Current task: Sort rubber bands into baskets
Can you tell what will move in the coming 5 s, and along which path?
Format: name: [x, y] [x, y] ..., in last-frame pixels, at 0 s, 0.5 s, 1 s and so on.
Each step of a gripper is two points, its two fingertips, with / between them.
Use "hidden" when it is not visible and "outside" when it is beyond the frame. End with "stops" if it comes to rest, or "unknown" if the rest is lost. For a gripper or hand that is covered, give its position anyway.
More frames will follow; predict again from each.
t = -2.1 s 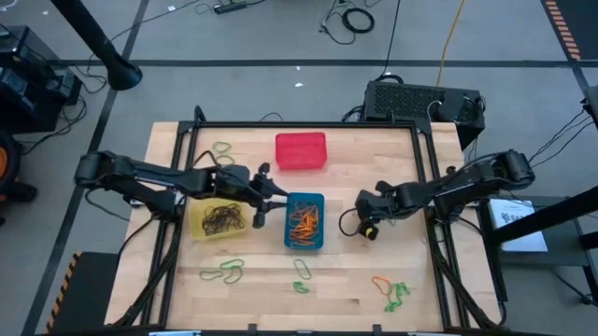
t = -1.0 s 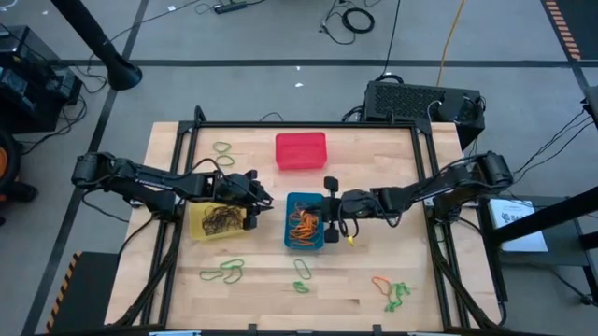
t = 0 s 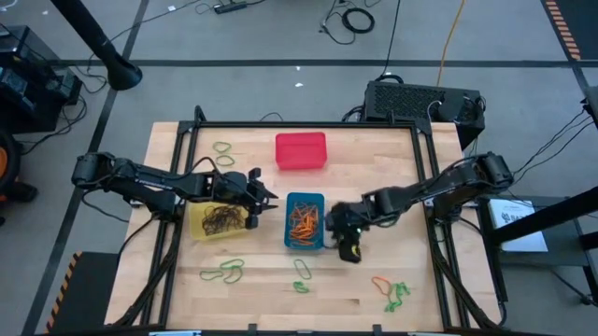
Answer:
orange rubber band: [381, 285] hidden hidden hidden hidden hidden [312, 233] [305, 224] stops
robot's left gripper: [278, 198]/[278, 206] [281, 197]/[280, 206] [281, 202]/[280, 210] [281, 202]/[280, 210] [280, 203]/[279, 211] [279, 203]/[278, 212] [279, 204]/[277, 212] [277, 205]/[276, 213] [277, 205]/[276, 213] [284, 205]/[282, 214] [305, 228]/[302, 237]
robot's right gripper: [332, 248]/[331, 240] [369, 282]/[370, 274] [378, 282]/[378, 273] [377, 285]/[377, 277] [362, 272]/[362, 272] [327, 258]/[327, 257] [310, 226]/[310, 225] [307, 220]/[306, 215] [310, 223]/[308, 214] [319, 244]/[317, 235] [343, 264]/[342, 254]

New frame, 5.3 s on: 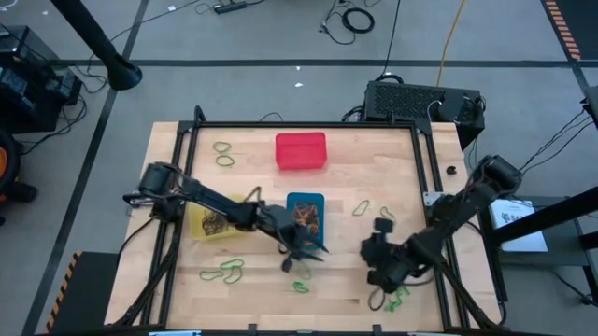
robot's left gripper: [327, 251]/[323, 260] [371, 279]/[367, 288] [384, 303]/[378, 311] [393, 307]/[387, 315] [389, 310]/[384, 318] [390, 296]/[386, 304] [388, 288]/[383, 296] [362, 282]/[357, 291] [330, 262]/[326, 270] [334, 255]/[330, 264] [308, 240]/[305, 250]
robot's right gripper: [360, 252]/[361, 243] [374, 233]/[379, 225] [379, 223]/[385, 215] [378, 223]/[384, 215] [374, 222]/[380, 215] [369, 222]/[375, 215] [373, 235]/[378, 228] [386, 248]/[391, 240] [389, 293]/[389, 283] [393, 289]/[391, 280] [393, 286]/[393, 285]

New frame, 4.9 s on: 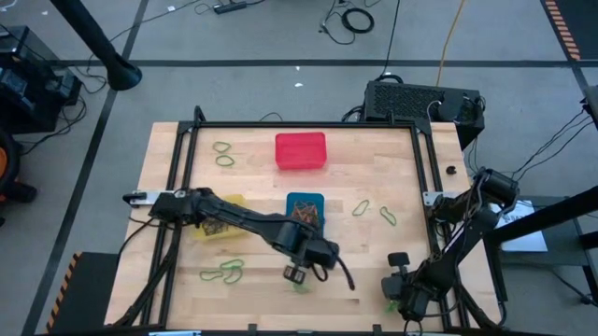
twisted green rubber band: [392, 305] [364, 277] [341, 235] [342, 253] [342, 259] stops
green rubber band: hidden hidden hidden hidden hidden [345, 196] [324, 171] [319, 159] [314, 148] [310, 147] [307, 151]
robot's left gripper: [314, 245]/[311, 255] [289, 203]/[288, 214] [268, 149]/[271, 159] [258, 148]/[260, 157] [265, 129]/[267, 137] [258, 130]/[261, 138] [258, 130]/[260, 137] [255, 134]/[258, 141] [252, 135]/[255, 142] stops
robot's right gripper: [395, 288]/[394, 285] [366, 263]/[366, 262] [346, 224]/[346, 224] [356, 260]/[356, 260] [377, 252]/[377, 252] [362, 176]/[362, 176] [318, 145]/[318, 145] [315, 137]/[315, 136] [315, 145]/[318, 138] [314, 141]/[318, 129] [315, 137]/[320, 125]

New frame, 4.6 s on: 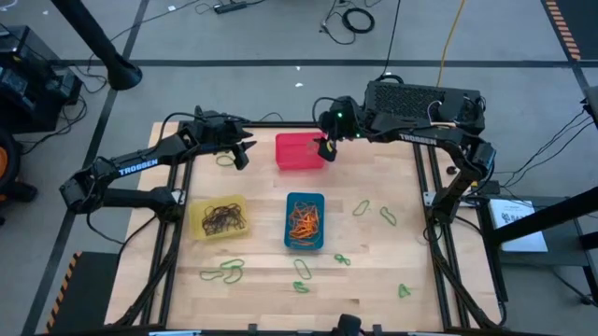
green rubber band: [221, 147] hidden hidden hidden hidden hidden hidden hidden hidden hidden [306, 152]
robot's left gripper: [253, 135]/[256, 142] [250, 142]/[253, 148] [224, 136]/[229, 142] [229, 143]/[234, 148] [230, 143]/[235, 148] [230, 145]/[235, 149] [225, 152]/[230, 155] [228, 152]/[229, 152] [245, 134]/[245, 134] [287, 145]/[287, 145] [304, 150]/[304, 150]
robot's right gripper: [314, 140]/[318, 127] [315, 139]/[320, 127] [312, 182]/[313, 168] [310, 202]/[309, 187] [312, 204]/[312, 189] [319, 218]/[318, 204] [325, 223]/[325, 208] [325, 213]/[324, 197] [348, 213]/[351, 199] [342, 220]/[345, 206] [337, 219]/[338, 212]

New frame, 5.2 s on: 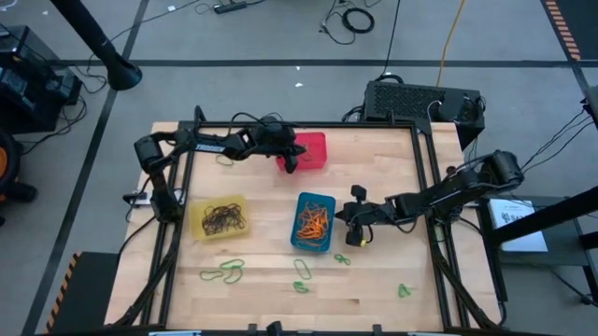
yellow basket: [219, 217] [219, 217] [219, 218] [219, 218] [219, 219] [219, 221] [219, 221] [214, 223] [213, 225] stops
robot's left gripper: [305, 150]/[305, 151] [300, 145]/[303, 150] [286, 153]/[288, 160] [262, 242]/[258, 249] [241, 255]/[241, 262] [235, 259]/[235, 266] [233, 258]/[234, 265] [232, 262]/[233, 269] [232, 264]/[233, 268] [233, 262]/[233, 262] [252, 224]/[252, 224]

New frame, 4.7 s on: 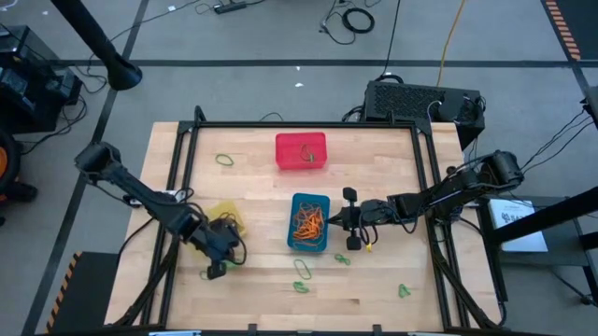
green rubber band: [229, 265] hidden hidden hidden [306, 151] stops
robot's left gripper: [234, 259]/[234, 259] [264, 189]/[264, 190] [277, 137]/[277, 137] [299, 141]/[299, 141] [302, 139]/[304, 143] [276, 168]/[278, 173] [225, 245]/[226, 250] [204, 250]/[205, 253] [191, 233]/[192, 235] [216, 232]/[217, 234] [221, 247]/[221, 249]
robot's right gripper: [326, 221]/[326, 221] [326, 221]/[326, 221] [329, 208]/[329, 208] [345, 195]/[345, 195] stops

